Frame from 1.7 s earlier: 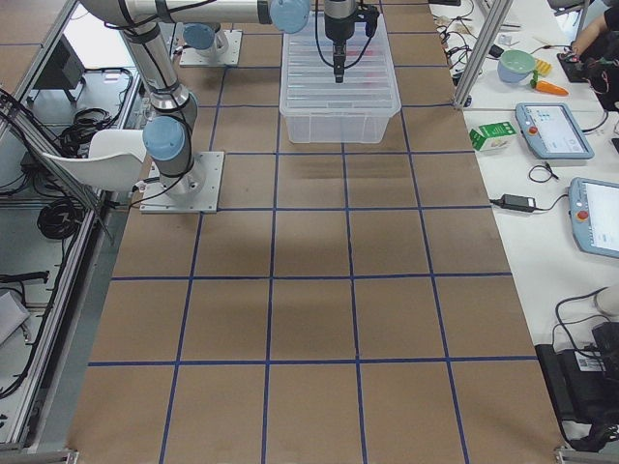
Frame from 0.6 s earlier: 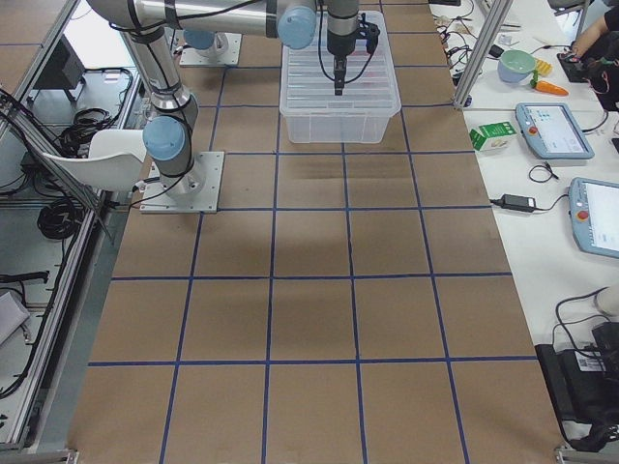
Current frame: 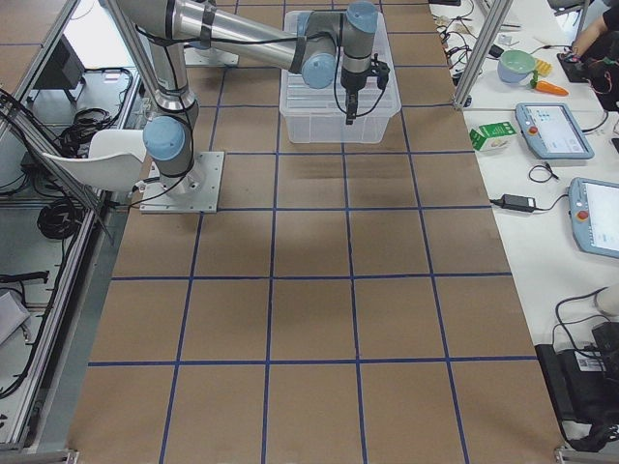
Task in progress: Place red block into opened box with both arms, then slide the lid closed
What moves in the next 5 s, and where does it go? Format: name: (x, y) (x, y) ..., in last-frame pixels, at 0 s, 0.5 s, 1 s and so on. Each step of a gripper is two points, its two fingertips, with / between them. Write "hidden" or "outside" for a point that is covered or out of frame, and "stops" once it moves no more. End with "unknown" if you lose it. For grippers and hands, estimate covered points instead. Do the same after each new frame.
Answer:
clear plastic box lid: (339, 61) (339, 64) (339, 66) (339, 72) (339, 81) (339, 89) (339, 96) (339, 100) stops
robot's left gripper: outside outside outside outside (343, 1)/(339, 11) (339, 14)/(335, 23) (339, 19)/(334, 28) (338, 24)/(335, 30) (340, 23)/(338, 26) outside/(348, 3) outside
robot's right gripper: (349, 104)/(349, 123) (347, 110)/(349, 129) (350, 118)/(351, 137) (352, 127)/(355, 147) (352, 138)/(356, 158) (351, 147)/(356, 169) (350, 156)/(356, 177) (349, 161)/(355, 183) stops

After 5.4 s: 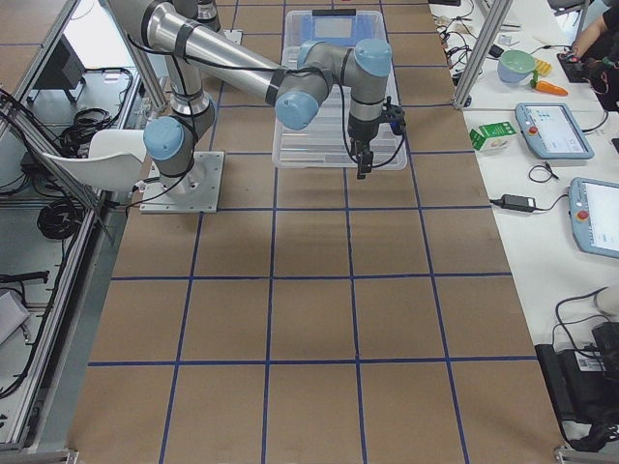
robot's left gripper: outside (339, 17)/(339, 21) (333, 35)/(333, 39) (335, 44)/(336, 48) (334, 53)/(335, 57) (332, 59)/(332, 63) (332, 59)/(332, 64) (335, 50)/(336, 60) (340, 31)/(342, 42) (341, 4)/(342, 15) outside
robot's right gripper: (355, 156)/(361, 178) (342, 121)/(348, 143) (335, 95)/(337, 118) (343, 69)/(342, 91) (348, 64)/(347, 83) stops

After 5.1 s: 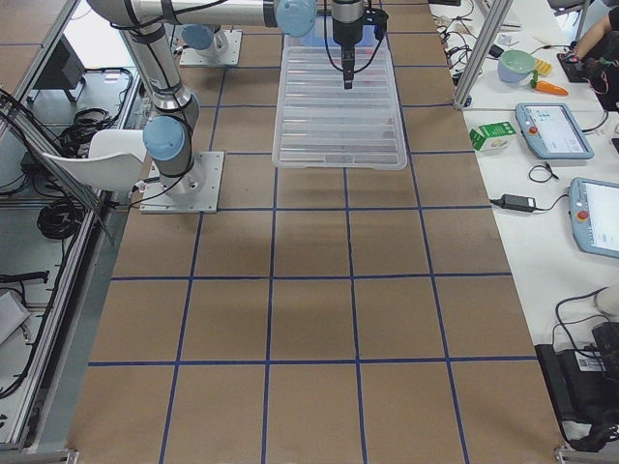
clear plastic box lid: (339, 104) (339, 104) (339, 104) (339, 104) (339, 104) (339, 104) (339, 101) (340, 95) (340, 83) (339, 71) (339, 64)
robot's right gripper: (348, 68)/(349, 88) (352, 75)/(351, 95) (352, 98)/(356, 120) (343, 134)/(350, 159) (336, 165)/(341, 191) (333, 178)/(337, 203) (333, 174)/(335, 199) (336, 161)/(338, 185) (339, 146)/(340, 168) (342, 129)/(342, 150) (342, 118)/(343, 138)

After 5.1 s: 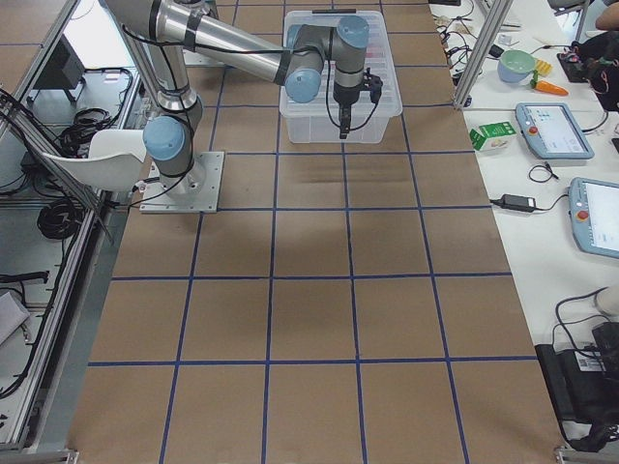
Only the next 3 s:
robot's right gripper: (343, 117)/(343, 137) (343, 114)/(345, 134) (349, 110)/(351, 129) (350, 89)/(352, 109) (346, 69)/(347, 89) (345, 58)/(343, 79) (342, 55)/(340, 76)

